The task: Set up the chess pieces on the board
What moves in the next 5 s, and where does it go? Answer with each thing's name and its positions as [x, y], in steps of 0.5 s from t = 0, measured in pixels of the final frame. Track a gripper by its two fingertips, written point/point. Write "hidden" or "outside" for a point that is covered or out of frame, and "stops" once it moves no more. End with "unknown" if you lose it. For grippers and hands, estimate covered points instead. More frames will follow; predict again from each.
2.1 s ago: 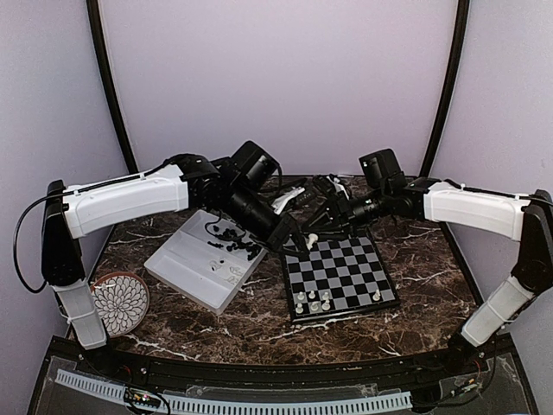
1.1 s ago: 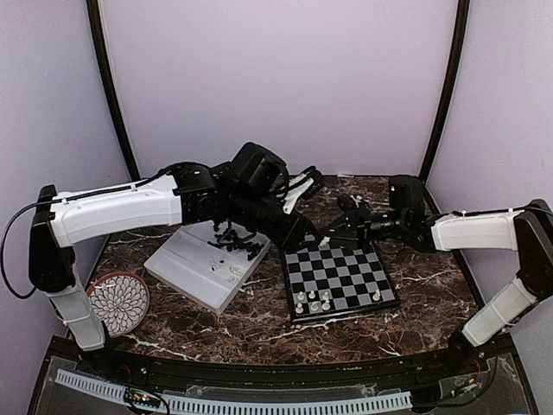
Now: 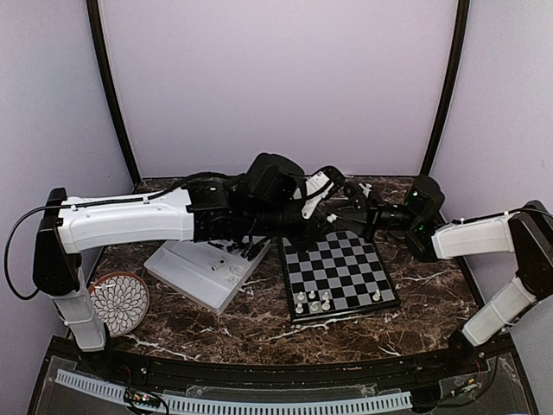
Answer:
tall white chess piece: [330, 219] [331, 216] [331, 215] [333, 213] [352, 220] [358, 266] [348, 291] [340, 301] stops
robot's left gripper: [323, 219]/[332, 229] [324, 218]/[334, 226] [326, 216]/[334, 222] [329, 214]/[333, 217] [345, 214]/[348, 217] [353, 268]/[356, 270] [343, 292]/[346, 293] [336, 302]/[340, 303] stops
robot's right gripper: [327, 212]/[327, 216] [328, 210]/[327, 214] [328, 210]/[327, 213] [328, 208]/[327, 212] [356, 171]/[364, 183] [396, 222]/[411, 227] [402, 251]/[415, 254] [400, 252]/[413, 255] stops

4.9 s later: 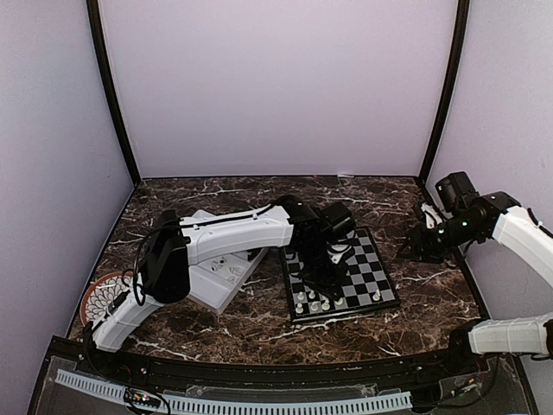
robot's left gripper: [334, 299]/[338, 300] [334, 299]/[341, 301] [335, 299]/[341, 301] [338, 298]/[343, 300] [339, 298]/[345, 299] [338, 296]/[346, 298] [301, 238]/[313, 242] [202, 236]/[213, 237] [208, 249]/[218, 252] [212, 250]/[219, 256] [210, 262]/[217, 268]
robot's right gripper: [398, 254]/[411, 258] [397, 254]/[410, 257] [397, 254]/[410, 257] [397, 254]/[410, 258] [397, 255]/[410, 259] [397, 256]/[409, 259] [395, 253]/[408, 256] [387, 245]/[399, 248] [386, 246]/[398, 249] [386, 248]/[398, 251] [388, 254]/[400, 257]

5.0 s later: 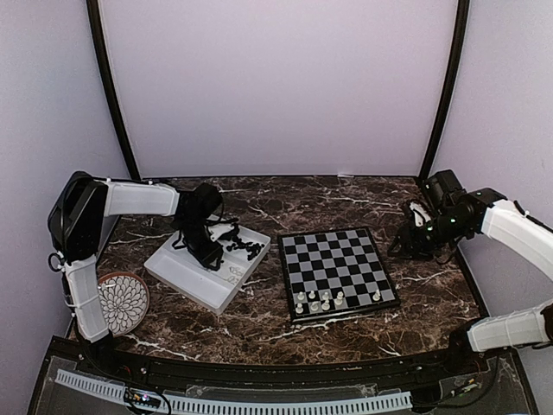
white chess rook: [213, 265] [204, 266] [204, 266] [204, 266] [204, 266] [204, 266] [204, 266] [216, 238] [306, 255] [331, 275] [329, 281]
robot's left gripper: [210, 262]/[217, 269] [210, 248]/[220, 253] [219, 253]/[227, 254] [216, 255]/[225, 256] [201, 256]/[213, 258] [198, 260]/[208, 262] [201, 263]/[205, 264] [212, 239]/[215, 240] [304, 250]/[307, 251] [328, 273]/[330, 274] [325, 275]/[335, 279]
robot's right gripper: [388, 253]/[400, 256] [388, 257]/[399, 260] [388, 257]/[399, 260] [387, 257]/[398, 260] [385, 256]/[397, 259] [386, 257]/[398, 260] [387, 258]/[399, 260] [390, 260]/[401, 262] [395, 257]/[406, 259] [393, 260]/[405, 261] [385, 265]/[396, 266]

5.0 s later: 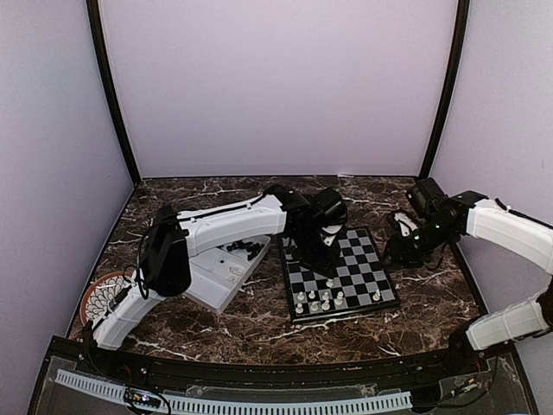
white chess rook: [329, 282] [329, 282] [332, 282] [351, 273] [380, 283] [386, 289] [388, 293] stops
robot's left gripper: [322, 272]/[333, 276] [242, 218]/[255, 219] [234, 229]/[247, 230] [236, 231]/[249, 232] [244, 232]/[257, 233] [244, 232]/[257, 234] [244, 232]/[257, 234] [237, 237]/[250, 239] [200, 271]/[215, 273] [224, 263]/[232, 262] [229, 266]/[234, 266]
robot's right gripper: [380, 265]/[392, 266] [331, 266]/[342, 262] [328, 281]/[334, 278] [342, 273]/[345, 271] [383, 282]/[385, 281] [386, 288]/[389, 287] [387, 291]/[390, 290] [385, 284]/[394, 281] [364, 258]/[372, 256] [359, 265]/[367, 263] [361, 266]/[369, 264]

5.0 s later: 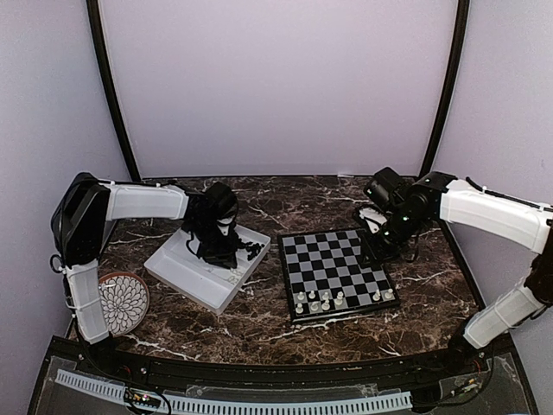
white chess pawn: [235, 271] [235, 271] [234, 271] [229, 268] [237, 254] [241, 251] [242, 247] [242, 247] [241, 247] [275, 243] [325, 256]
robot's left gripper: [230, 267]/[235, 266] [230, 269]/[236, 268] [232, 271]/[234, 270] [221, 270]/[223, 270] [231, 255]/[231, 254] [235, 251]/[236, 251] [237, 247]/[238, 246] [236, 244]/[237, 244] [237, 244]/[238, 243] [233, 239]/[245, 232] [229, 239]/[242, 233]
robot's right gripper: [361, 266]/[368, 264] [357, 263]/[364, 261] [329, 253]/[336, 251] [287, 249]/[294, 249] [254, 247]/[261, 250] [243, 243]/[249, 248] [240, 243]/[245, 248] [240, 243]/[245, 247] [244, 244]/[246, 245] [262, 245]/[263, 245] [326, 253]/[328, 252]

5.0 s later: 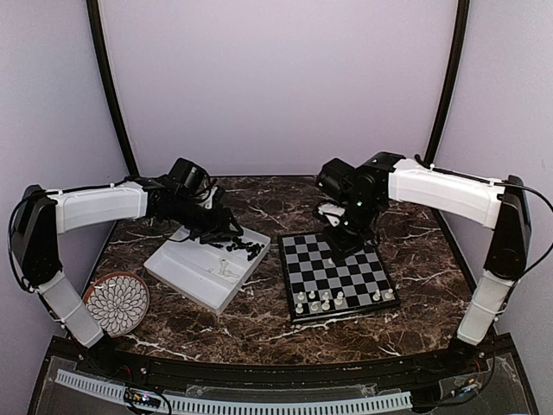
white chess pawn: [331, 260] [353, 284] [342, 289] [336, 290] stops
robot's left gripper: [228, 239]/[242, 233] [228, 237]/[241, 231] [227, 238]/[240, 232] [224, 239]/[238, 233] [224, 239]/[237, 233] [217, 254]/[230, 249] [214, 265]/[226, 262] [220, 263]/[231, 261] [223, 264]/[232, 269] [226, 265]/[232, 271] [227, 276]/[233, 281]
robot's right gripper: [334, 260]/[335, 259] [357, 283]/[358, 282] [344, 289]/[345, 288] [338, 290]/[339, 289] [336, 291]/[340, 288] [330, 278]/[336, 274] [334, 274]/[339, 270] [336, 277]/[342, 273] [342, 279]/[347, 275] [345, 283]/[350, 279] [346, 286]/[351, 282]

